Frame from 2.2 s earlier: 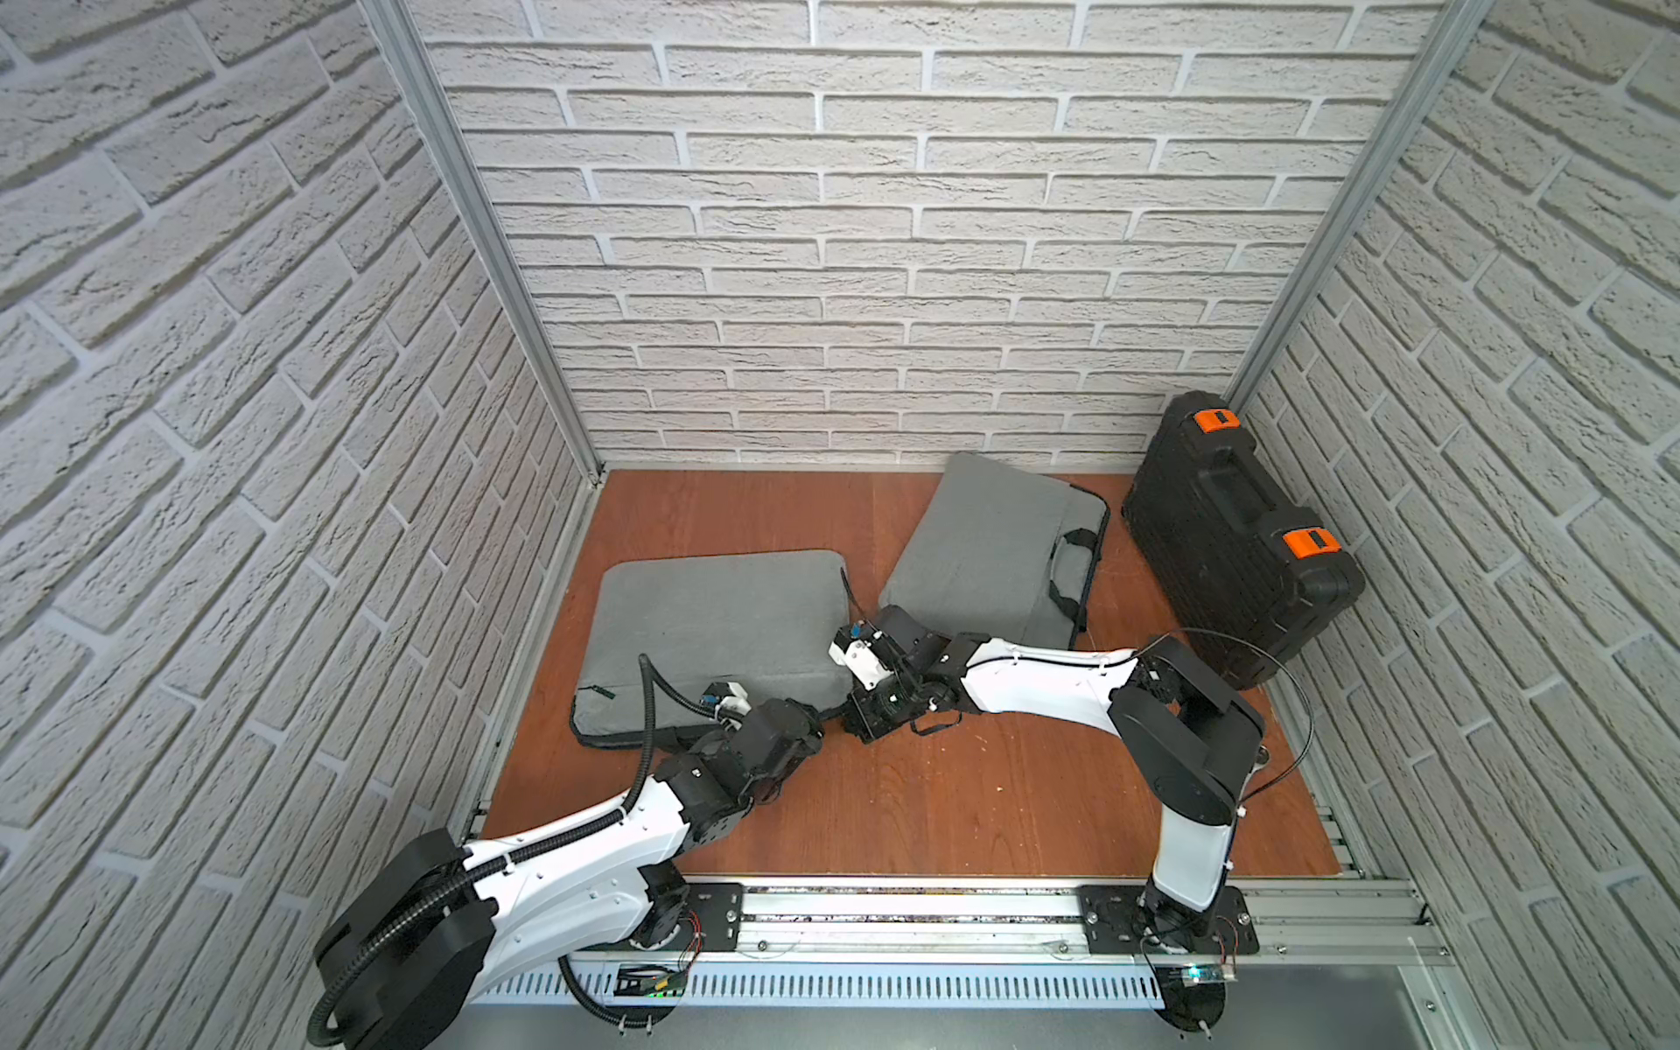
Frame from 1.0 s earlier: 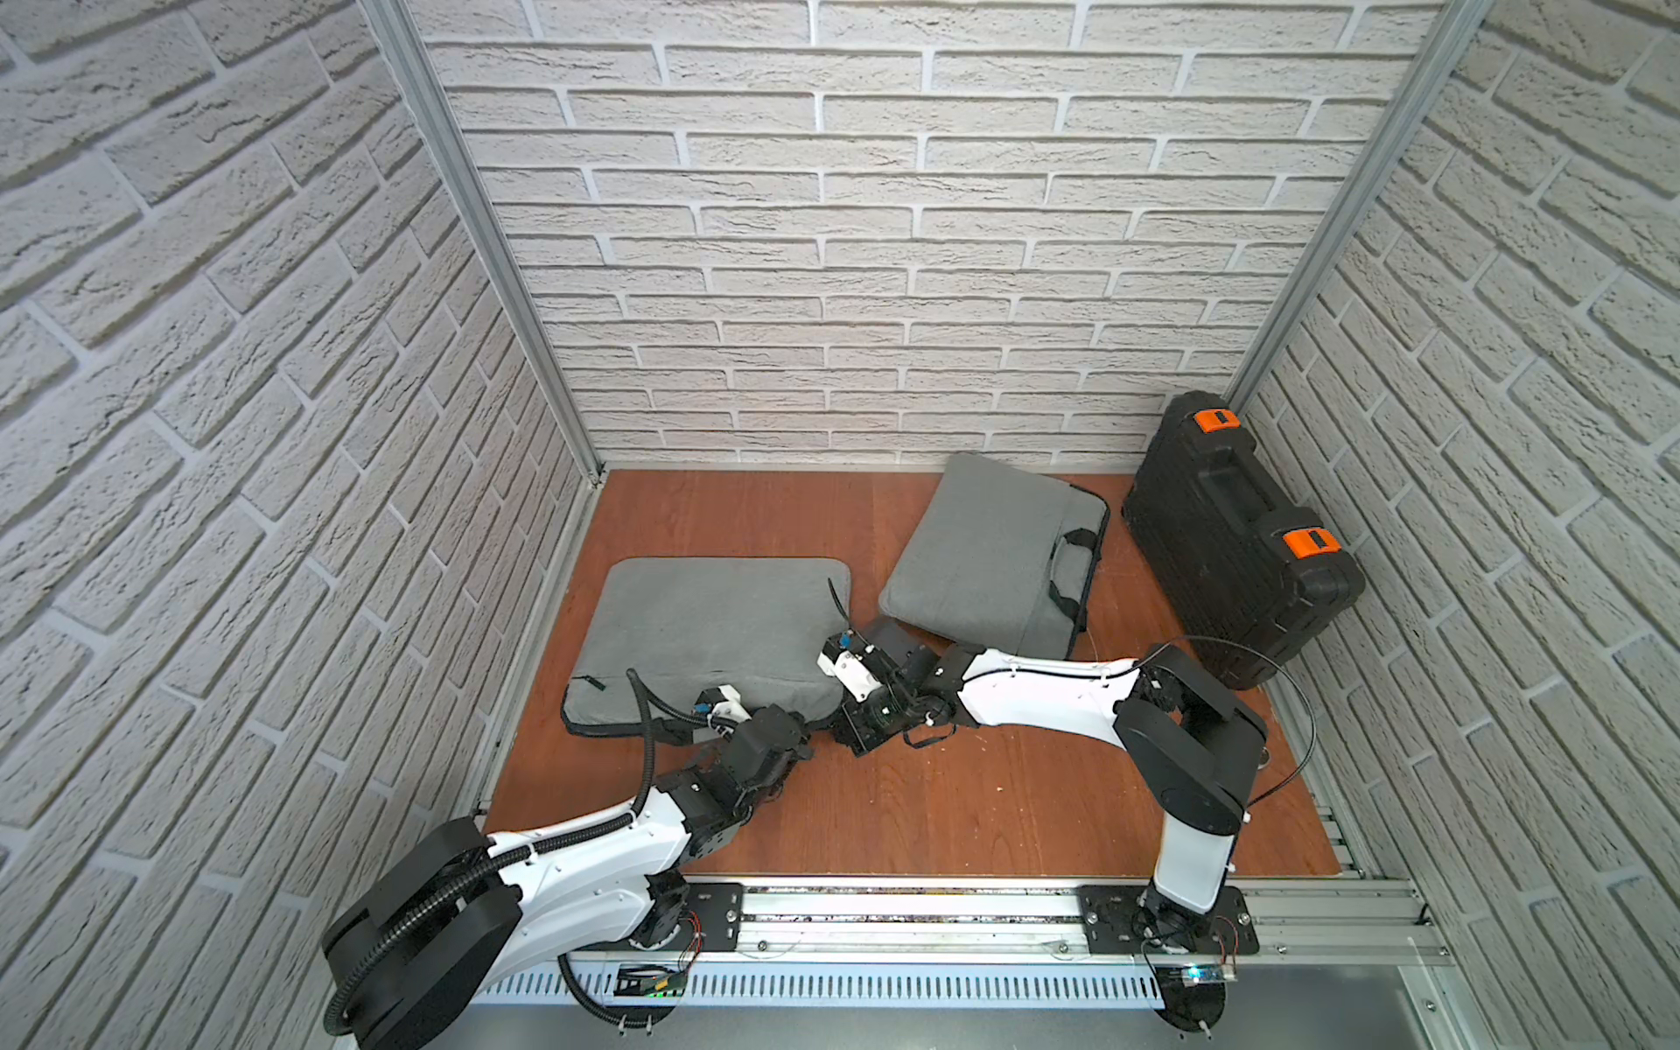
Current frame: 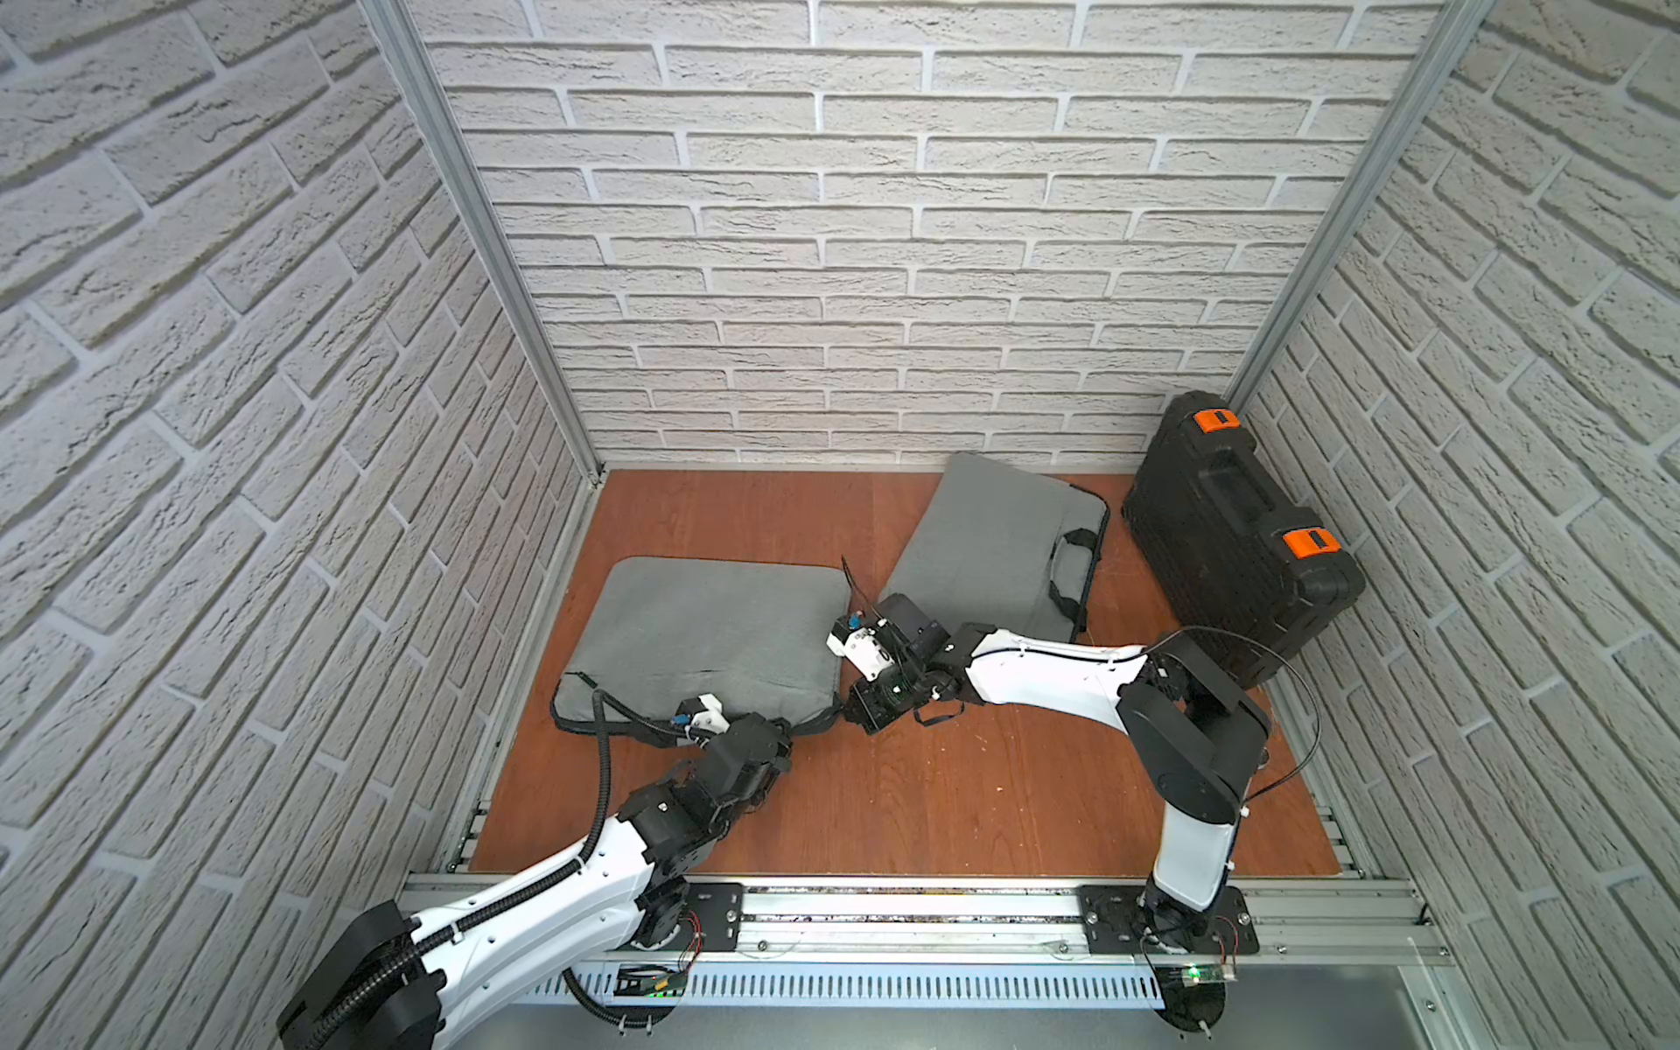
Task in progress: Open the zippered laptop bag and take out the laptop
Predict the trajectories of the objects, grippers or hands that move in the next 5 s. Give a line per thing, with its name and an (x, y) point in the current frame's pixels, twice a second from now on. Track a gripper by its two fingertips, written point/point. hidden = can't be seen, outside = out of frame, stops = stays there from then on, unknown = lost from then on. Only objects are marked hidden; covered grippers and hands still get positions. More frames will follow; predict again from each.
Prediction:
robot's left gripper: (782, 726)/(784, 723) (747, 742)/(764, 715) (711, 755)/(734, 711) (667, 768)/(695, 713) (660, 777)/(691, 716) (650, 783)/(681, 721) (639, 762)/(675, 701) (668, 730)/(697, 673) (668, 688)/(680, 641) (675, 652)/(680, 634) (673, 638)/(678, 623)
robot's right gripper: (849, 712)/(850, 711) (864, 699)/(870, 697) (857, 699)/(879, 686) (803, 743)/(825, 708) (775, 788)/(798, 758) (746, 752)/(749, 750) (737, 699)/(739, 698) (729, 680)/(731, 678) (728, 691)/(730, 689) (745, 705)/(756, 693) (750, 686)/(779, 646)

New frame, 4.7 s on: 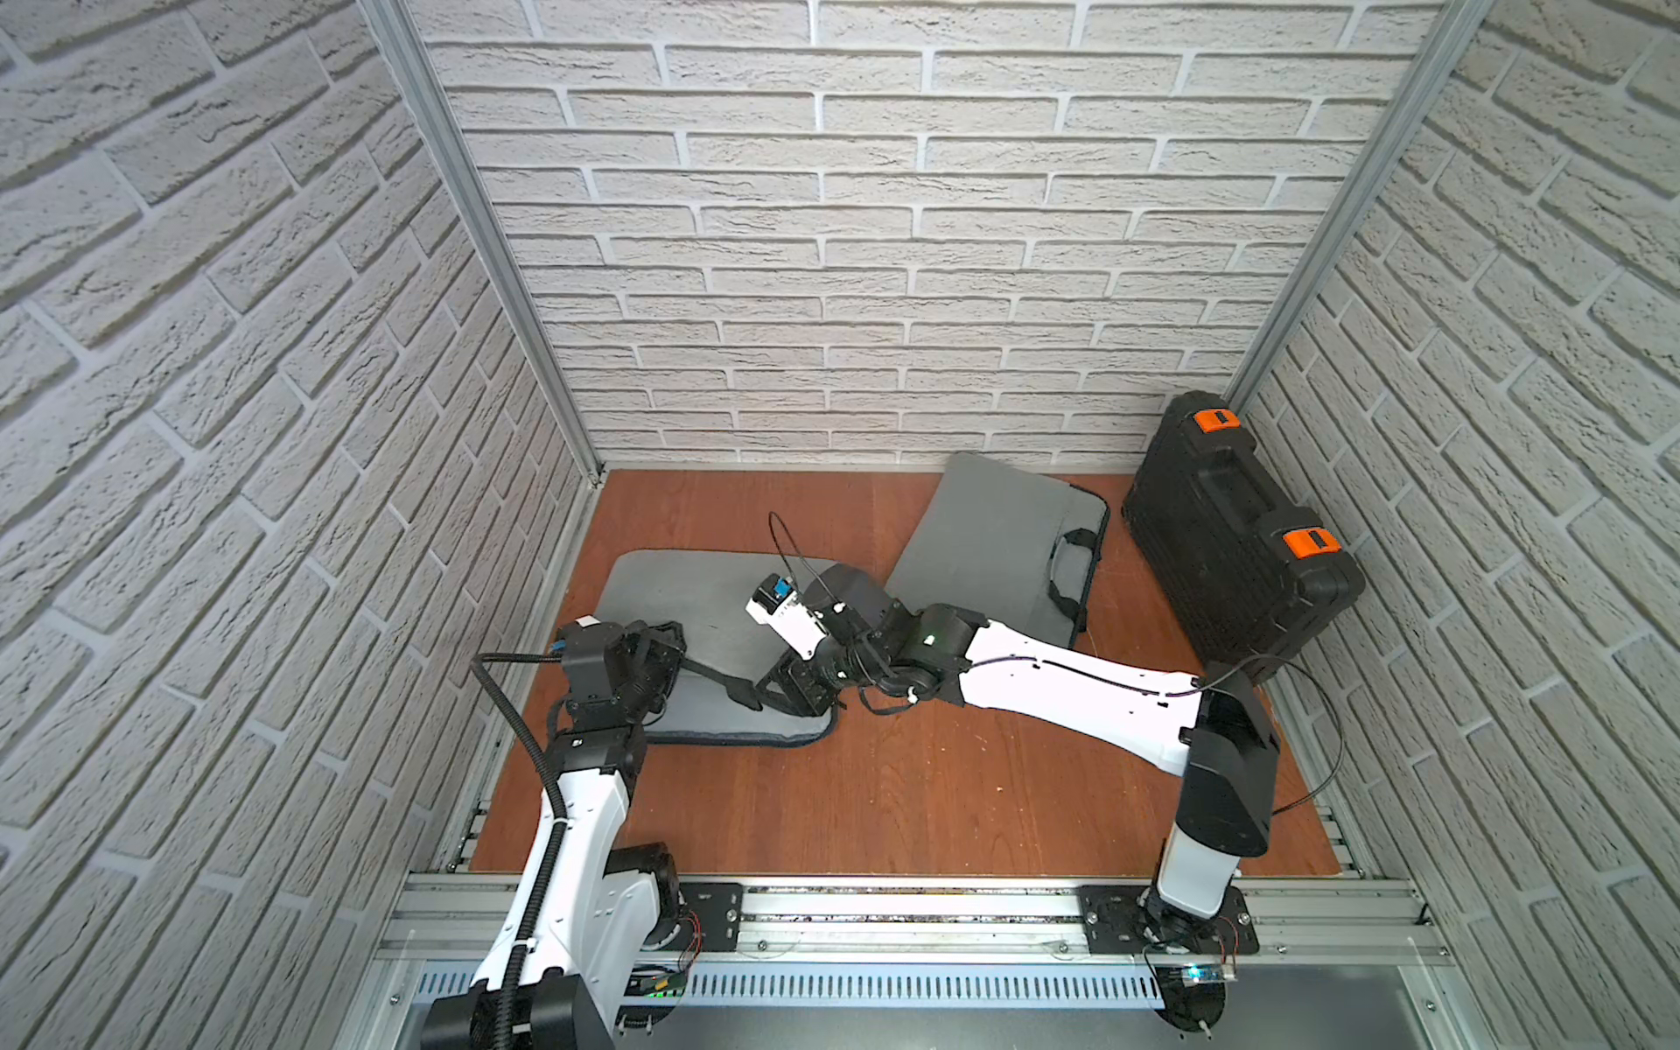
grey zippered laptop bag: (711, 646) (717, 640) (714, 638) (713, 634) (707, 630) (701, 625) (699, 626) (697, 629) (694, 630) (695, 622) (701, 611)
robot's left gripper: (672, 640)/(677, 625) (674, 632)/(678, 617) (666, 630)/(670, 615) (646, 654)/(663, 598) (635, 681)/(659, 627) (686, 713)/(687, 669) (696, 698)/(699, 661) (698, 675)/(706, 643) (711, 655)/(716, 635) (717, 628)/(717, 623) (711, 631)/(711, 624)
robot's right gripper: (759, 690)/(781, 664) (730, 713)/(759, 664) (720, 683)/(746, 642) (740, 636)/(743, 631) (739, 608)/(744, 604) (737, 604)/(741, 600) (731, 613)/(736, 609) stops

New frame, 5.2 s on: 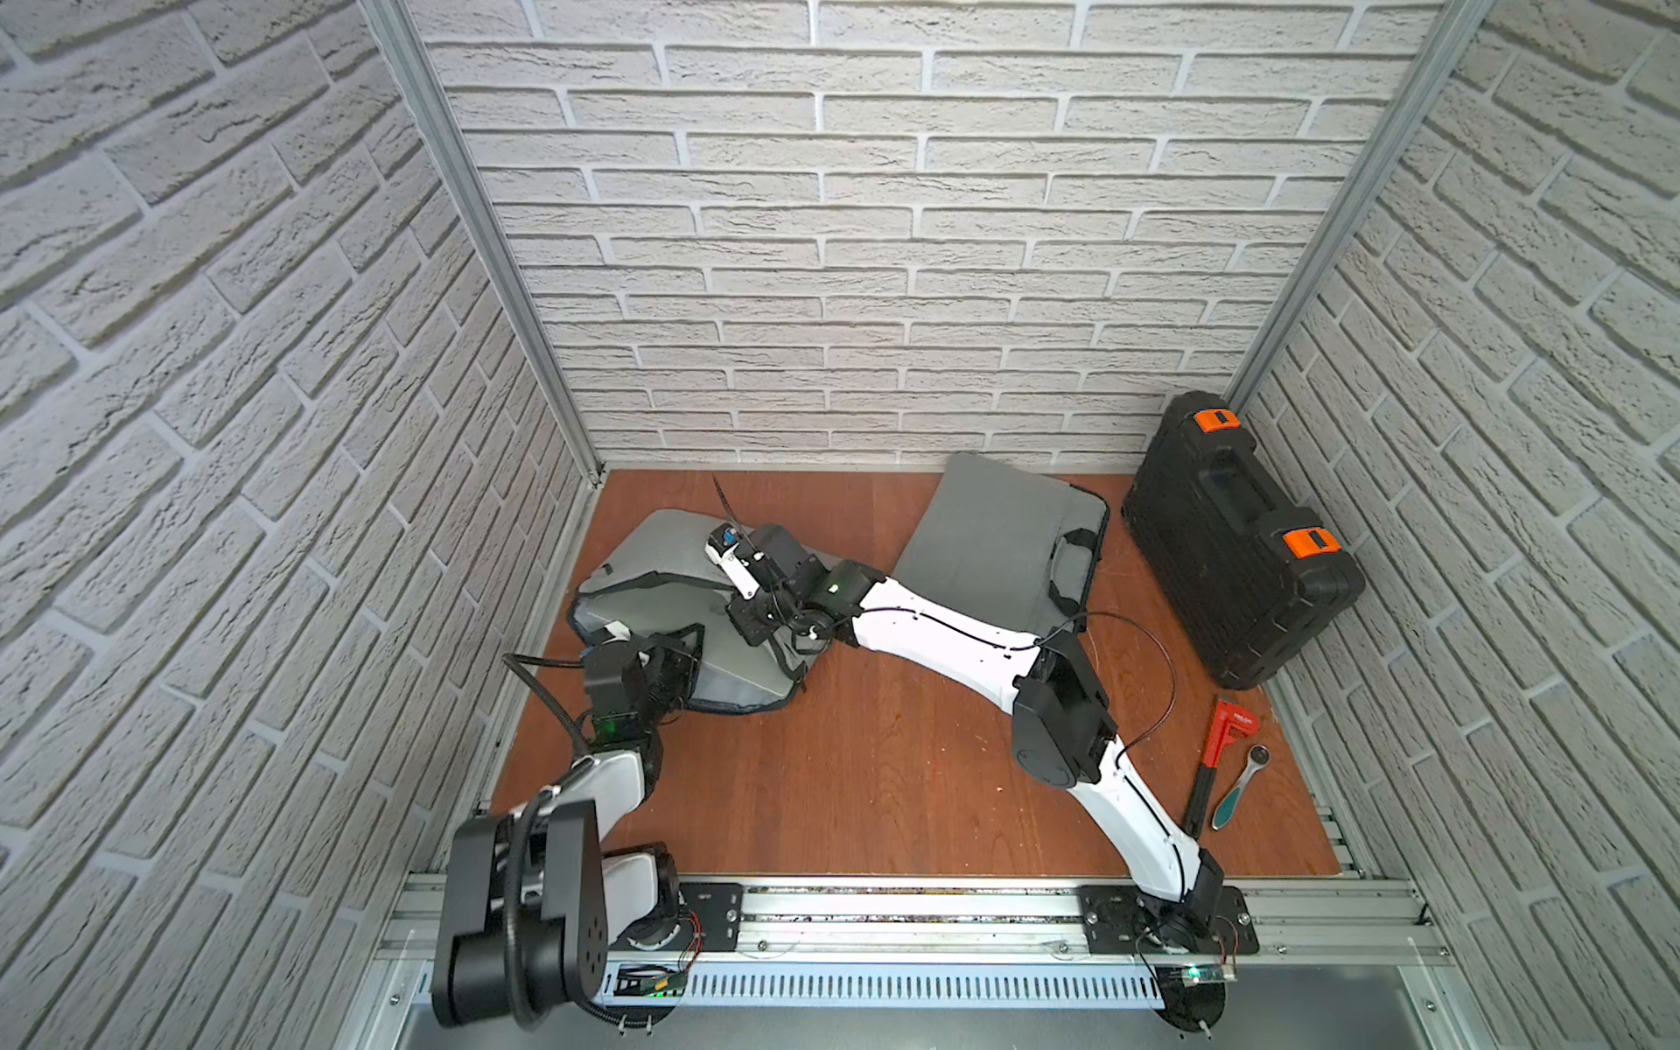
grey zippered laptop bag: (704, 606) (727, 556) (732, 540) stops
silver laptop: (693, 625) (693, 648) (686, 676) (677, 688) (675, 692) (680, 690) (674, 690) (664, 685) (667, 685) (667, 677) (704, 668)
robot's left gripper: (702, 635)/(703, 628) (686, 666)/(688, 658) (680, 690)/(683, 682) (670, 714)/(673, 705) (671, 710)/(673, 702) (672, 713)/(673, 704) (668, 712)/(669, 703) (665, 710)/(665, 702) (667, 712)/(667, 703) (668, 719)/(668, 690) (671, 749)/(676, 690)
robot's right gripper: (736, 602)/(740, 599) (749, 584)/(753, 581) (738, 575)/(765, 549) (775, 581)/(807, 558) (811, 638)/(846, 625) (809, 685)/(839, 693) (779, 703)/(803, 717) (764, 693)/(774, 707) (753, 684)/(760, 696) (755, 669)/(756, 674) (778, 656)/(779, 660)

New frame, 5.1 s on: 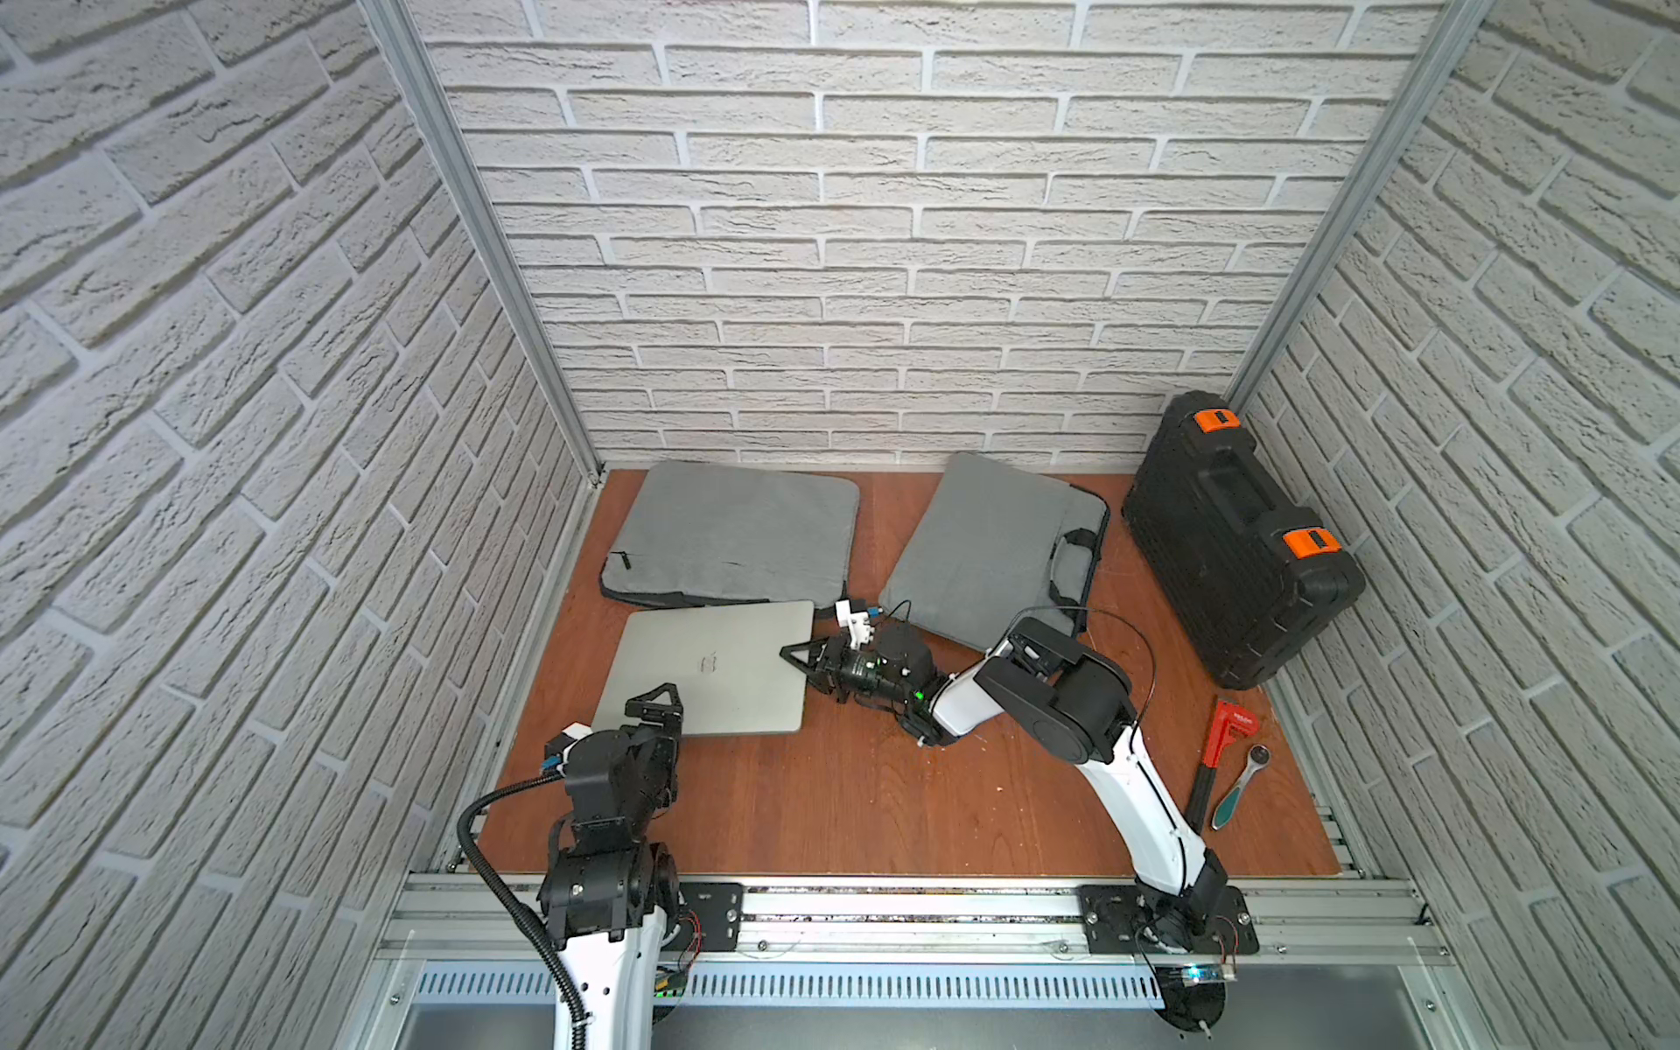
silver laptop: (709, 667) (732, 646) (688, 709) (683, 717) (677, 724) stops
robot's left gripper: (670, 747)/(675, 688) (657, 719)/(662, 660) (656, 699)/(669, 640) (655, 692)/(670, 635) (660, 698)/(677, 642) (660, 695)/(677, 640) (656, 691)/(675, 637) (731, 649)/(773, 607) (831, 577)/(876, 562) (881, 577)/(916, 572) (900, 574)/(902, 573)
robot's right gripper: (782, 650)/(783, 654) (797, 633)/(799, 637) (759, 686)/(762, 689) (750, 707)/(753, 709) (737, 705)/(742, 707) (752, 721)/(765, 725) (772, 710)/(795, 711) (878, 631)/(932, 626) (981, 604)/(1051, 607) (1021, 607)/(1090, 619) (1027, 613)/(1093, 627)

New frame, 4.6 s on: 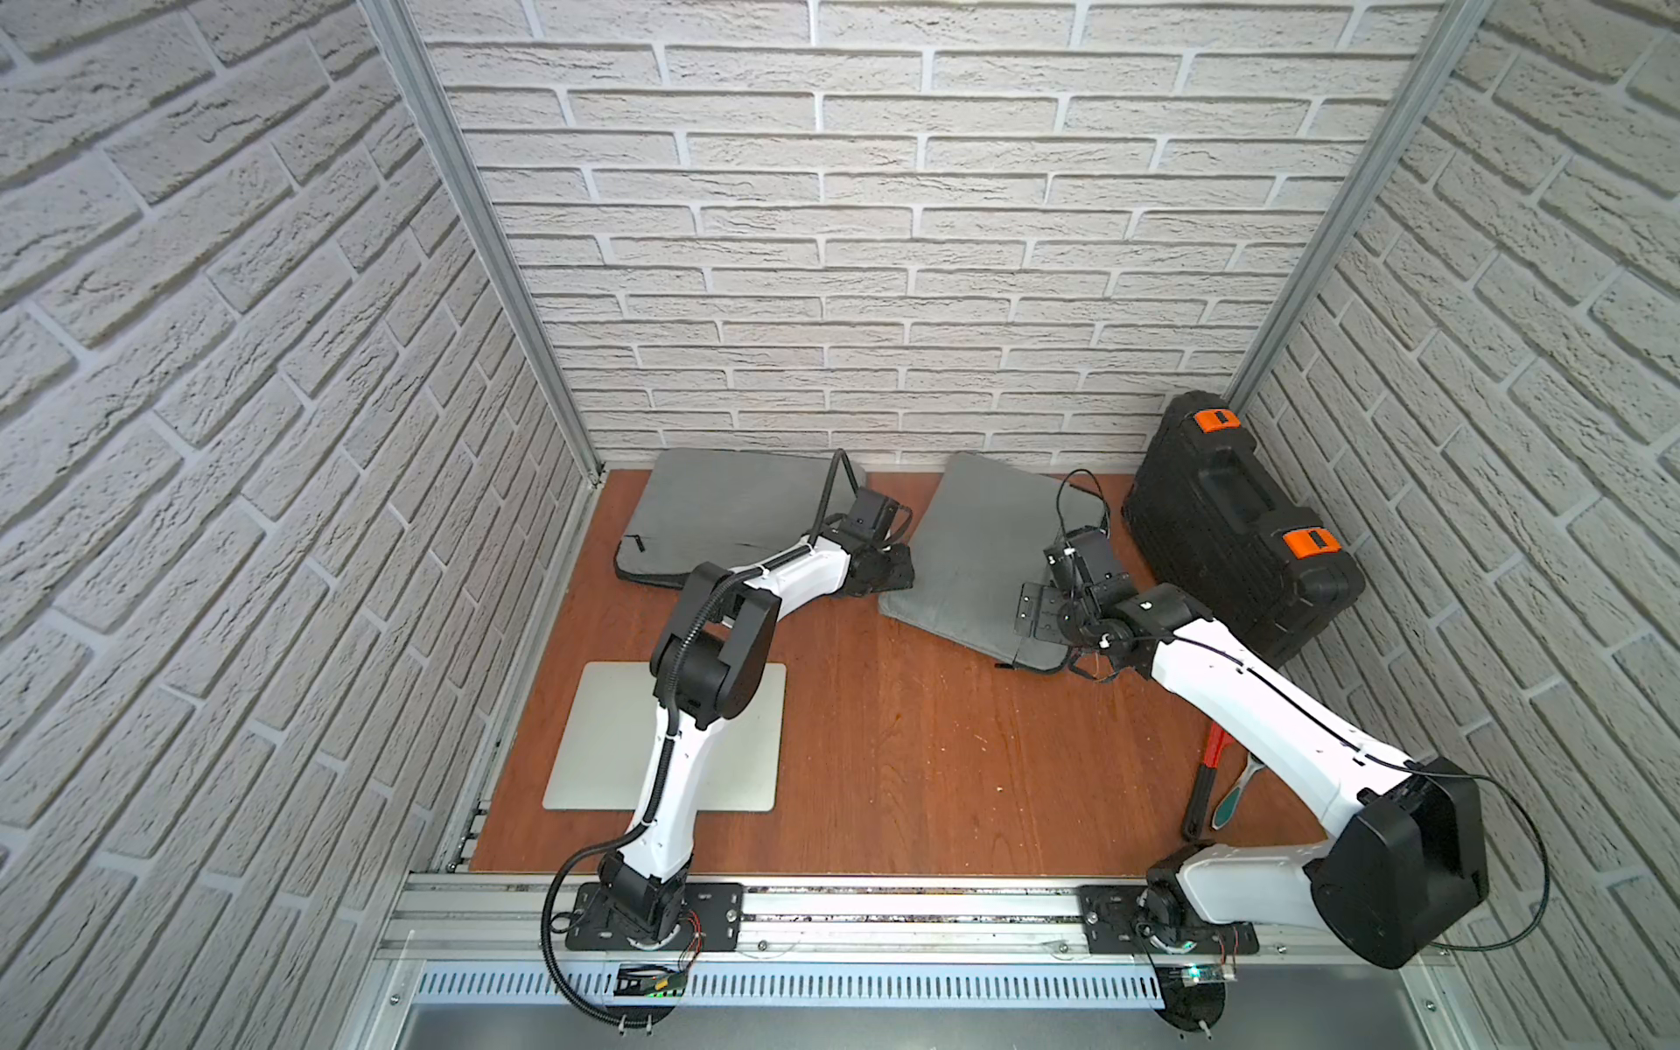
grey bag with black handles: (998, 556) (987, 561) (953, 576) (935, 589) (930, 586) (932, 572) stops
robot's left gripper: (890, 578)/(916, 575) (896, 579)/(899, 578) (858, 614)/(860, 613) (837, 632)/(839, 631) (838, 629)/(840, 628) (837, 617)/(848, 612) (822, 653)/(846, 640) (823, 662)/(847, 649) (832, 657)/(847, 649) stops
robot's right gripper: (1025, 609)/(1093, 622) (1021, 617)/(1086, 630) (1008, 641)/(1047, 646) (1022, 709)/(1043, 709) (1006, 708)/(1016, 709) (999, 681)/(1012, 680) (973, 696)/(1001, 696) (970, 690)/(996, 694) (968, 685)/(990, 689) stops

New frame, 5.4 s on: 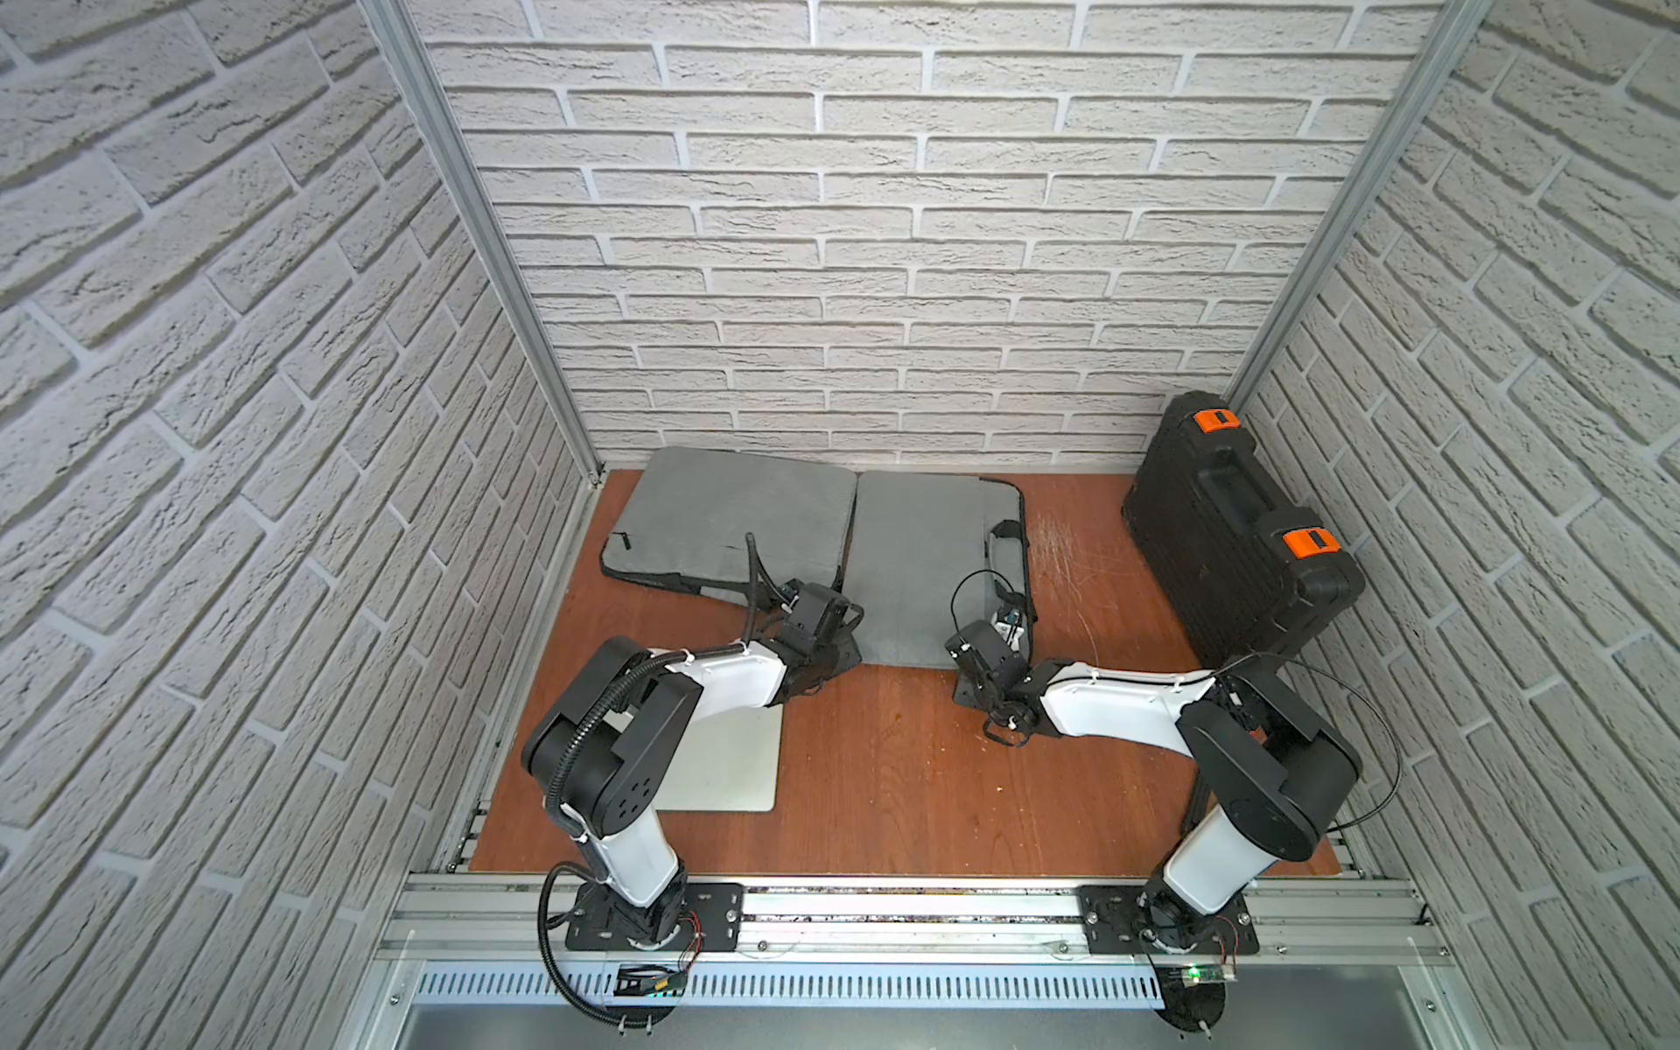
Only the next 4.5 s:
grey bag with black handles: (935, 570) (935, 570) (937, 577) (952, 589) (977, 614) stops
robot's left gripper: (837, 653)/(846, 648) (841, 650)/(844, 648) (829, 648)/(833, 646) (830, 629)/(833, 627) (812, 632)/(832, 621) (840, 697)/(864, 687) (884, 720)/(905, 712) (903, 713)/(910, 711) stops
robot's right gripper: (976, 679)/(982, 680) (996, 686)/(998, 687) (1022, 697)/(1025, 697) (999, 727)/(1001, 727) (951, 770)/(954, 770) (930, 776)/(932, 776) (927, 776)/(929, 776) (927, 776)/(929, 775) (939, 776)/(941, 776) (943, 781)/(945, 780)

